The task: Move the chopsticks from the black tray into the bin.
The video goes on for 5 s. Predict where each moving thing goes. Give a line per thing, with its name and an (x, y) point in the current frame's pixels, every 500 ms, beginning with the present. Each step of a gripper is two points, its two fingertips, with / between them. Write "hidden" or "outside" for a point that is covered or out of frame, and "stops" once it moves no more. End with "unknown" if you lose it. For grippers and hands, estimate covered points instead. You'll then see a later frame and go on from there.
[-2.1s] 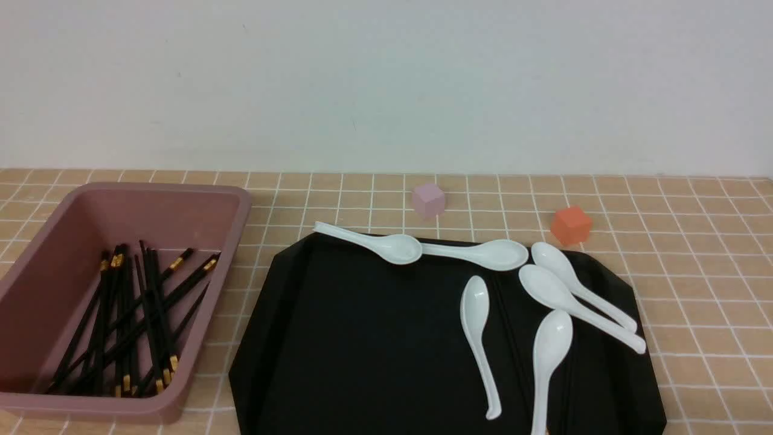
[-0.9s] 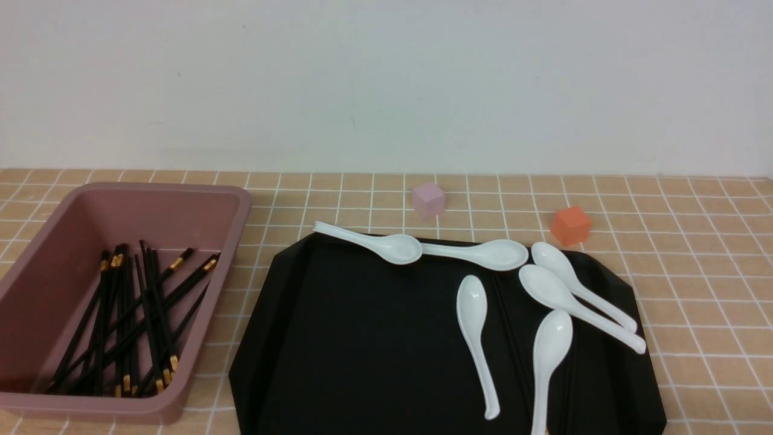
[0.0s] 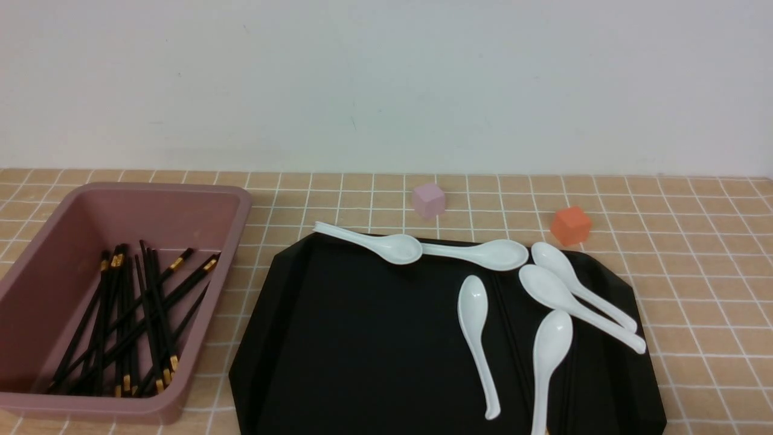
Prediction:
black chopsticks with gold bands: (515, 343) (515, 343) (515, 343) (515, 343) (515, 343) (515, 343) (515, 343) (530, 333) (470, 303) (279, 255) (122, 225)
white plastic spoon: (548, 364) (548, 364) (548, 364) (549, 364) (549, 364) (550, 365) (551, 365) (561, 368) (573, 370) stops
robot's right gripper: outside outside (527, 345)/(539, 345) (493, 374)/(510, 370) (491, 339)/(518, 335) (498, 357)/(526, 353) (498, 365)/(514, 363) (530, 363)/(542, 361) (498, 275)/(511, 275) (217, 147)/(230, 152) (119, 225)/(140, 228)

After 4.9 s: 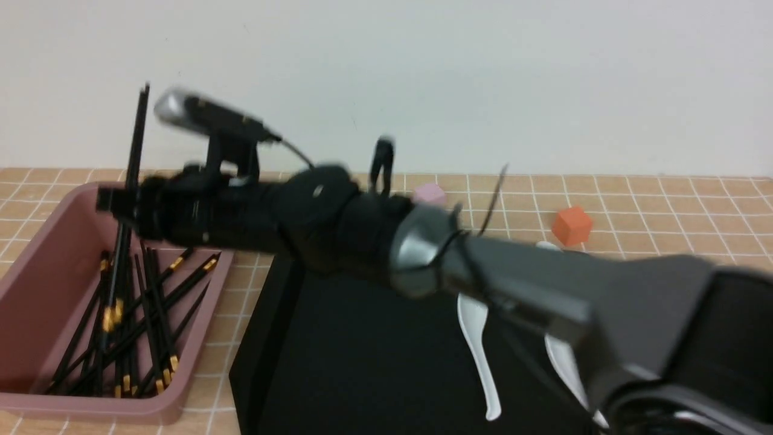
black chopsticks with gold bands: (126, 217) (108, 257) (90, 296) (80, 319) stops
robot's right gripper: (121, 203)/(134, 206) (72, 263)/(114, 260) (319, 115)/(319, 115) outside (766, 319)/(769, 318) (747, 347)/(750, 345) outside outside outside outside outside

